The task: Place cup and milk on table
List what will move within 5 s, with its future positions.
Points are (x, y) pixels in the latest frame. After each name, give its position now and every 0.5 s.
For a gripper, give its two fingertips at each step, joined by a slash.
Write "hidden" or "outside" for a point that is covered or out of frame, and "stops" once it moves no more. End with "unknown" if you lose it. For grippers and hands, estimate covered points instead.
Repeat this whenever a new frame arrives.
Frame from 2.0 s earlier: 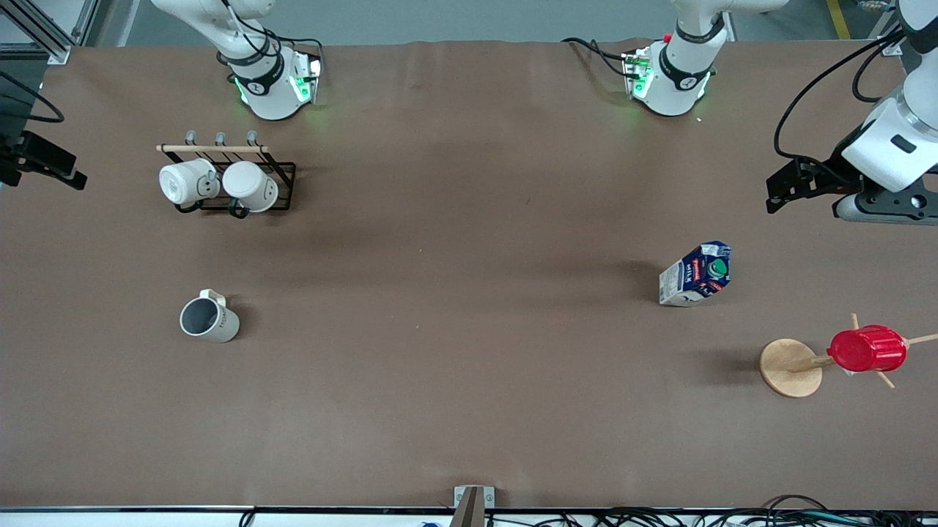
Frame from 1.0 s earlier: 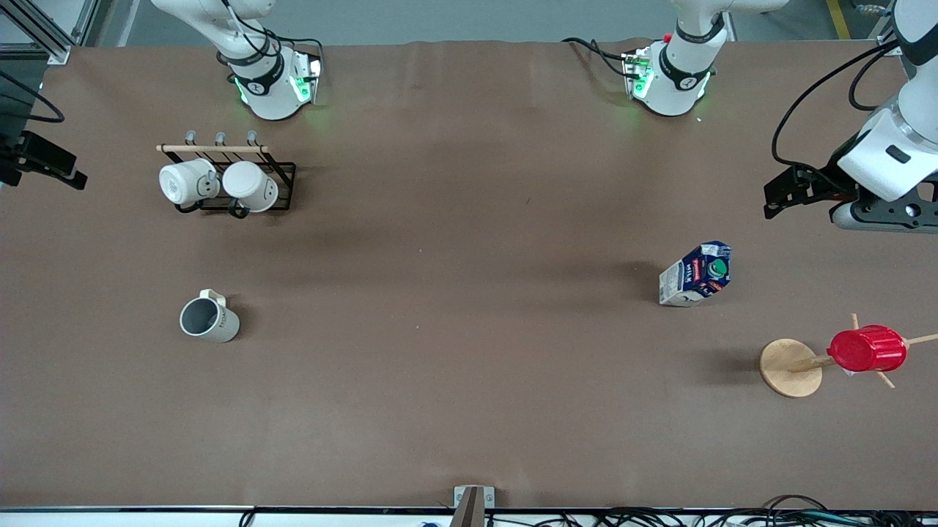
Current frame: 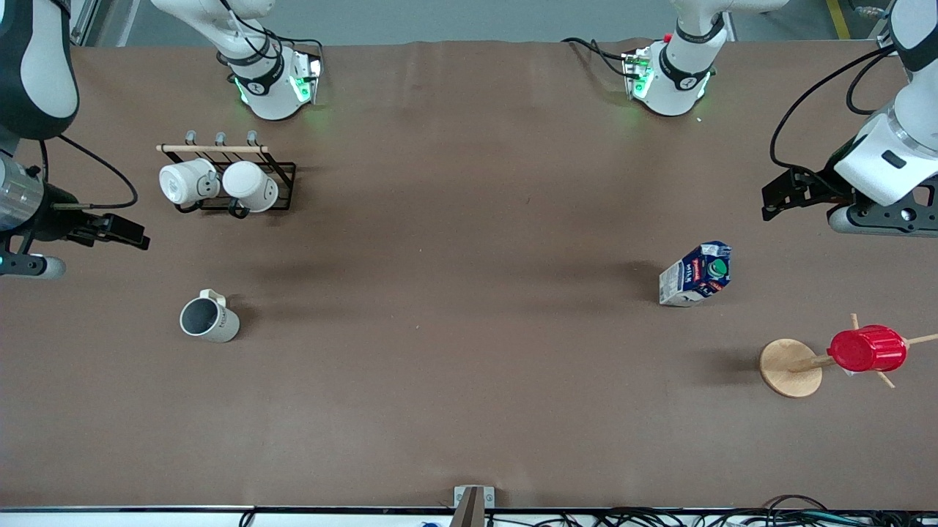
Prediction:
robot's left gripper: (767, 216)/(826, 220) (765, 218)/(825, 221) (764, 222)/(823, 225) (761, 226)/(819, 229) (761, 227)/(820, 230) (761, 234)/(818, 237) (737, 269)/(787, 271) (708, 277)/(753, 278) (694, 278)/(737, 279) (693, 277)/(736, 278) (696, 275)/(729, 276)
robot's right gripper: (94, 241)/(144, 244) (45, 193)/(102, 196) (37, 185)/(95, 188) (37, 185)/(95, 188) (37, 185)/(95, 188) (37, 185)/(95, 188) (36, 185)/(95, 188) (49, 204)/(105, 207) (119, 270)/(166, 270) (146, 298)/(190, 297) (149, 310)/(191, 309)

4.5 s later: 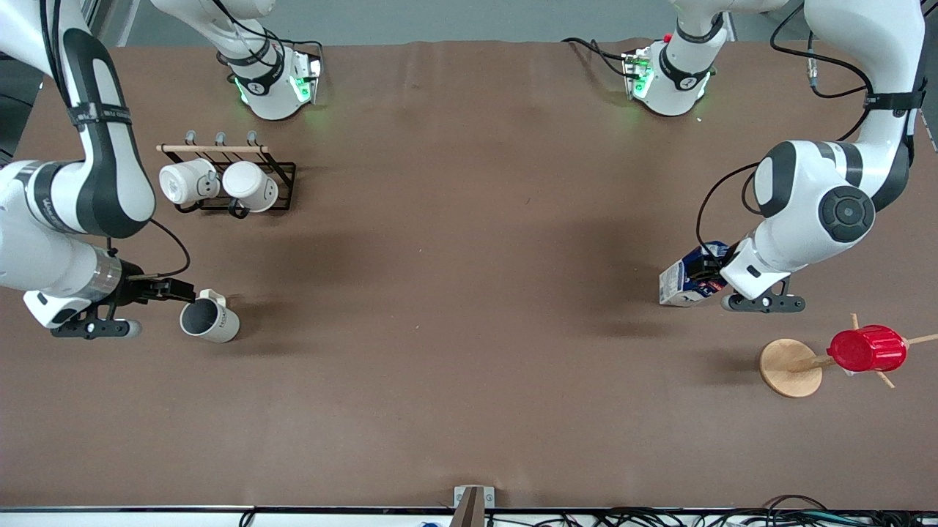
grey mug: (210, 316) (210, 316) (210, 316) (227, 311) (259, 301) (291, 291) (362, 285) (405, 294) (422, 290) stops
blue and white milk carton: (695, 275) (690, 285) (686, 294) (645, 293) (573, 284) (501, 275) (481, 275) stops
robot's left gripper: (693, 277)/(736, 278) (697, 275)/(728, 276) (708, 285)/(717, 285) (643, 291)/(652, 292) (542, 269)/(550, 269) (485, 263)/(494, 263) (466, 262)/(497, 263) (523, 256)/(573, 254) (618, 230)/(672, 231) (667, 227)/(722, 229) (720, 230)/(779, 232)
robot's right gripper: (147, 299)/(190, 298) (150, 312)/(192, 310) (172, 317)/(212, 315) (181, 318)/(213, 316) (201, 316)/(204, 316) (251, 298)/(253, 297) (350, 282)/(351, 282) (392, 289)/(393, 290) (407, 283)/(409, 284) (409, 282)/(419, 287) (386, 280)/(415, 295)

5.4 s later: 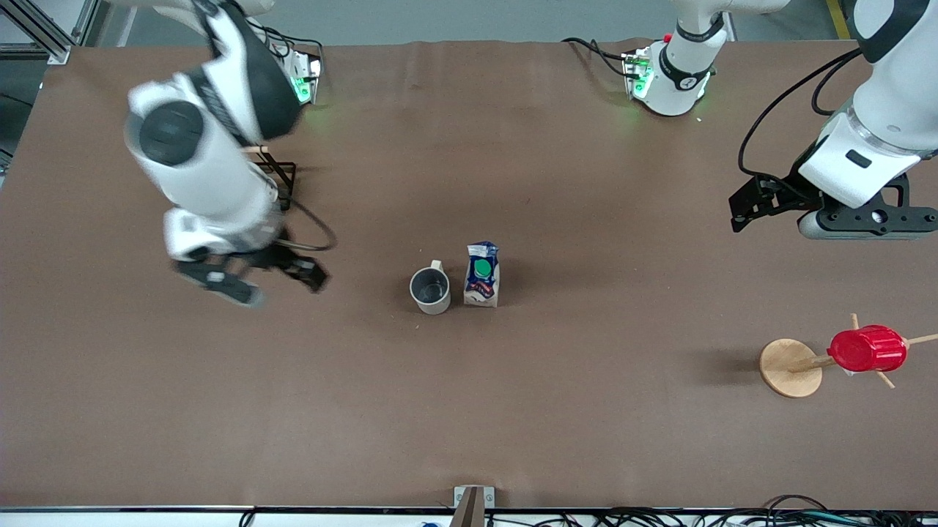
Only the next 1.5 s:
robot's right gripper: (274, 268)/(318, 288) (74, 238)/(131, 250) (7, 181)/(70, 189) (6, 181)/(69, 189)

